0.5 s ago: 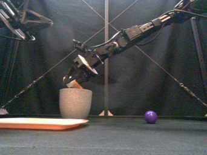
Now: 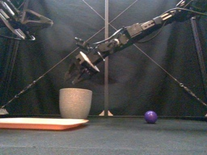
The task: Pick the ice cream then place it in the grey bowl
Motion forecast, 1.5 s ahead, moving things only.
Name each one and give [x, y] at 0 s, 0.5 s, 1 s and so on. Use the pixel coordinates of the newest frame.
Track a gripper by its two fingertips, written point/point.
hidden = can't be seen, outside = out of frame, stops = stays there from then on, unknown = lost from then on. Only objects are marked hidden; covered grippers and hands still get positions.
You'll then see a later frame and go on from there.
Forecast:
right gripper: [73, 83]/[65, 81] [90, 47]/[86, 38] [119, 33]/[122, 19] [146, 23]/[154, 6]

